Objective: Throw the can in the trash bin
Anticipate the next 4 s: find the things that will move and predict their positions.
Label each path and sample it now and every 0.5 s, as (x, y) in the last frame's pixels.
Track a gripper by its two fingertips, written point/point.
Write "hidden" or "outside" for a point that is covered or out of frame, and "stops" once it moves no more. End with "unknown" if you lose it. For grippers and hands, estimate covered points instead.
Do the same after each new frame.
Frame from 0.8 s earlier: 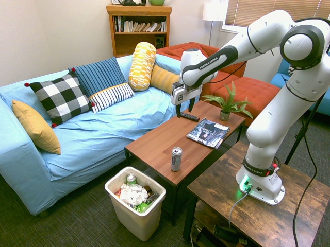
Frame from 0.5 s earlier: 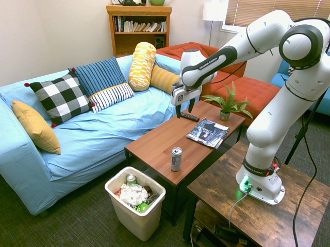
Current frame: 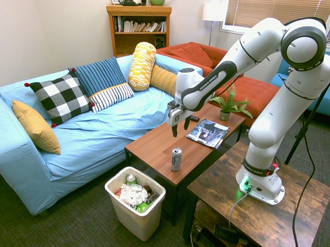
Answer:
silver soda can: (176, 160) (176, 160) (176, 160) (176, 160) (176, 160) (174, 158) (161, 146) (147, 152) (136, 160)
robot gripper: (175, 137)/(186, 129) (173, 145)/(184, 138) (171, 153)/(182, 145) (170, 158)/(181, 150) (170, 161)/(181, 153) (171, 158)/(179, 151) (157, 146)/(166, 139) (142, 154)/(151, 146) (131, 162)/(141, 153)

